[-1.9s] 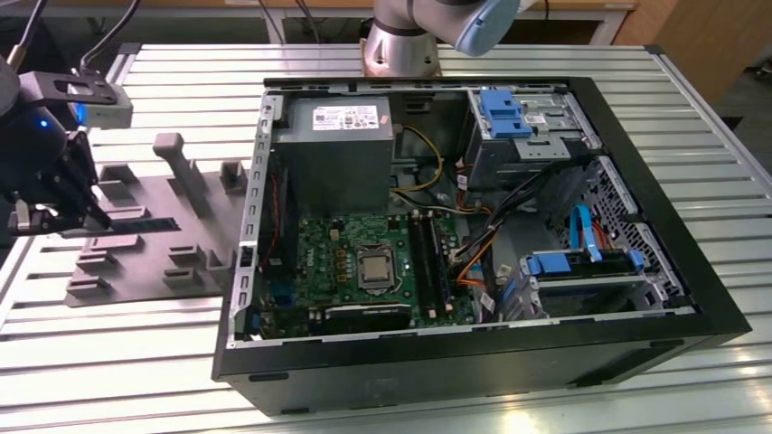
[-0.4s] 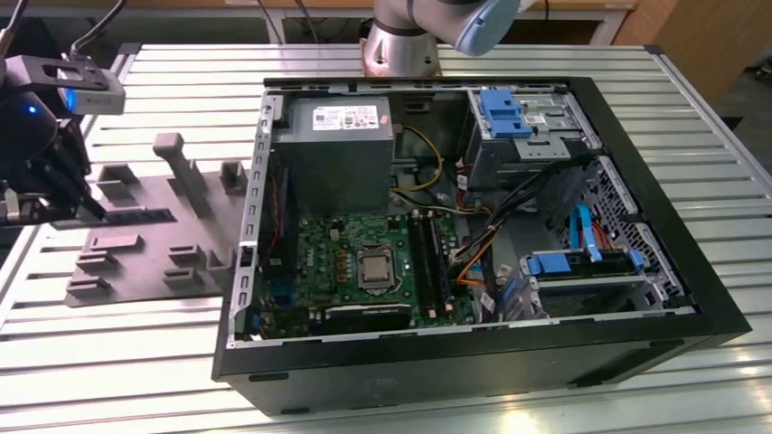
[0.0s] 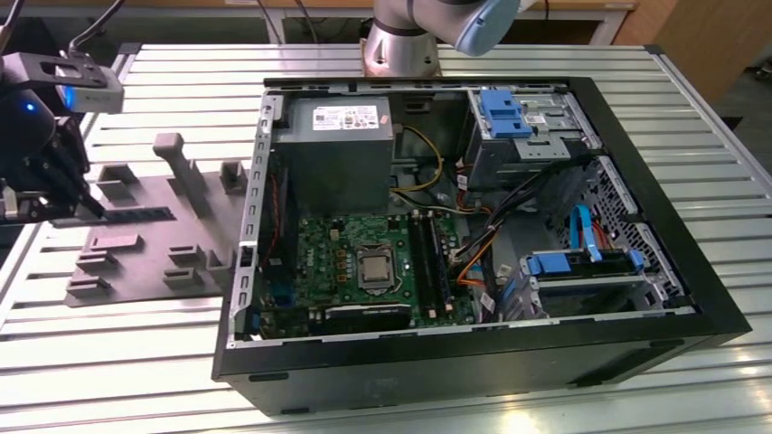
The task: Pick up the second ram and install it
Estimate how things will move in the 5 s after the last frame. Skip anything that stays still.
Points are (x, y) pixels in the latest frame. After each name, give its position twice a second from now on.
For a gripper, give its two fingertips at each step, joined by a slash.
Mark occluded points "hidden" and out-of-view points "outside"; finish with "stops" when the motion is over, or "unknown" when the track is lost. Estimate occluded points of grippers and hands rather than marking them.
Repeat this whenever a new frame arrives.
RAM stick: (112, 217) (110, 215) (109, 213) (107, 210) (106, 207) (105, 204) (103, 201) (102, 197) (101, 194) (99, 190) (97, 187)
gripper: (98, 220)/(98, 221) (97, 218)/(96, 219) (95, 216)/(95, 217) (94, 213)/(94, 215) (92, 210)/(92, 212) (90, 207)/(90, 208) (88, 203)/(87, 205) (86, 200)/(86, 202) (84, 197)/(84, 199) (82, 194)/(82, 196) (81, 191)/(80, 193)

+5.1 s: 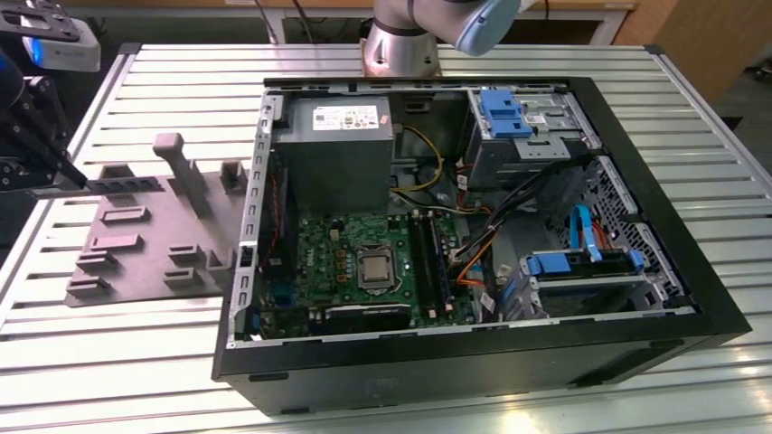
RAM stick: (96, 187) (94, 184) (92, 181) (90, 177) (88, 174) (86, 171) (84, 168) (82, 165) (80, 162) (77, 157) (74, 152)
gripper: (80, 191)/(80, 192) (79, 188)/(78, 189) (77, 185)/(76, 186) (75, 181)/(74, 183) (72, 178)/(72, 179) (70, 174)/(70, 176) (68, 171)/(68, 173) (66, 169)/(66, 170) (64, 166)/(63, 167) (60, 161)/(60, 162) (56, 155)/(56, 157)

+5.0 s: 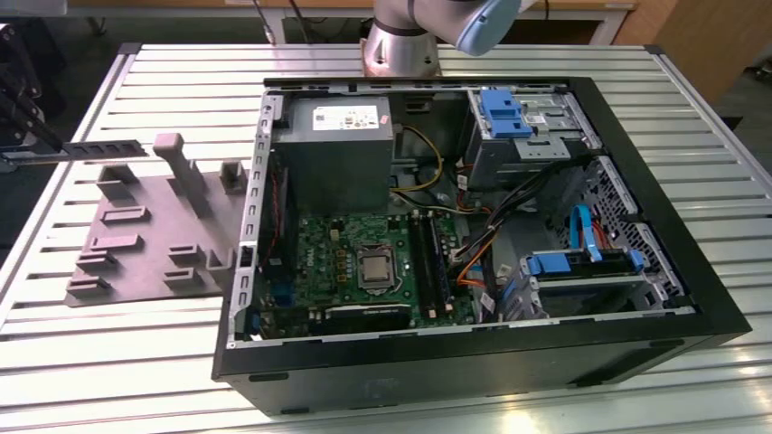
RAM stick: (74, 152) (70, 146) (67, 139) (62, 132) (58, 124) stops
gripper: (56, 155)/(56, 157) (52, 149)/(52, 151) (47, 143)/(47, 144) (42, 135)/(41, 137) (37, 129)/(36, 130) stops

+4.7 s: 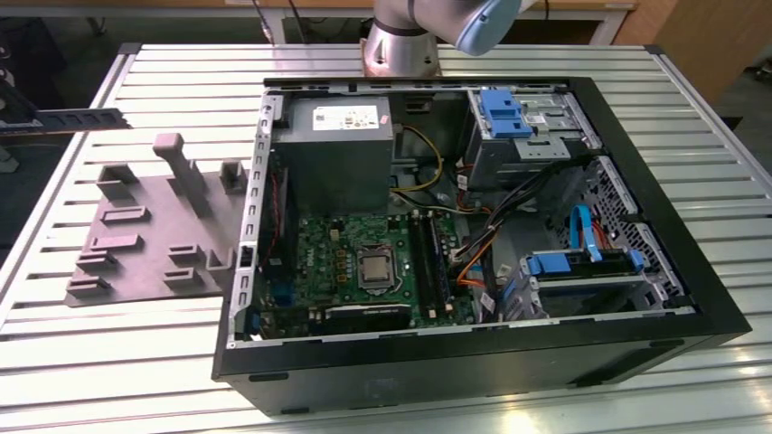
RAM stick: (54, 121) (60, 121) (68, 121) (77, 121) (87, 121) (96, 121) (106, 120) (118, 120) (131, 119) (143, 119) (155, 118)
gripper: (30, 126)/(29, 128) (37, 126)/(37, 127) (46, 126)/(46, 127) (57, 125)/(56, 127) (68, 125)/(68, 127) (80, 125)/(80, 126) (92, 125)/(92, 126) (104, 124)/(104, 126) (117, 124)/(116, 126) (129, 124)/(129, 125) (141, 123)/(141, 125)

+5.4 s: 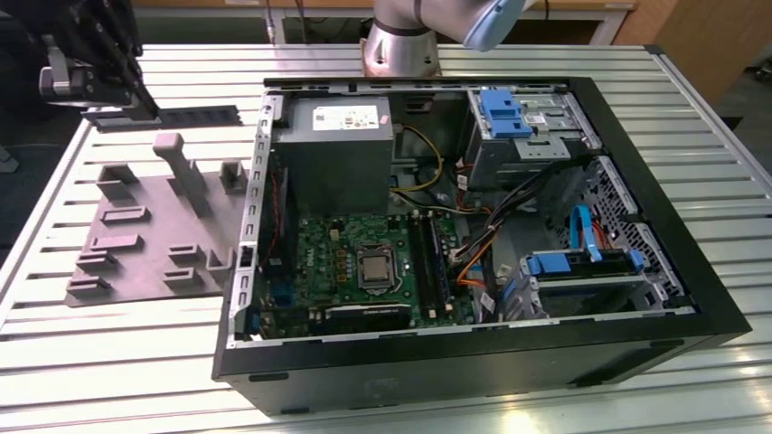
RAM stick: (164, 118) (175, 118) (186, 118) (197, 117) (207, 117) (218, 117) (229, 117) (240, 116) (252, 116) (263, 116) (273, 115)
gripper: (150, 123)/(150, 125) (162, 123)/(162, 124) (173, 123)/(172, 124) (183, 122)/(183, 124) (193, 122)/(193, 124) (204, 122)/(204, 123) (216, 121)/(215, 123) (228, 121)/(227, 123) (239, 121)/(239, 122) (250, 121)/(250, 122) (260, 120)/(260, 122)

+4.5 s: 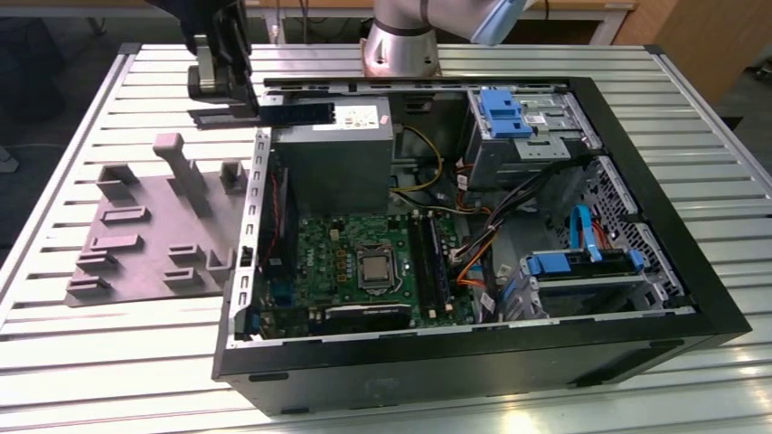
RAM stick: (263, 116) (273, 115) (283, 115) (294, 115) (304, 115) (314, 115) (323, 115) (333, 115) (341, 114) (353, 114) (364, 113)
gripper: (250, 121)/(250, 122) (260, 120)/(260, 122) (269, 120)/(269, 122) (280, 120)/(280, 121) (289, 120)/(289, 121) (299, 119)/(299, 121) (309, 119)/(309, 121) (319, 119)/(319, 120) (330, 118)/(330, 120) (342, 118)/(342, 120) (353, 118)/(353, 119)

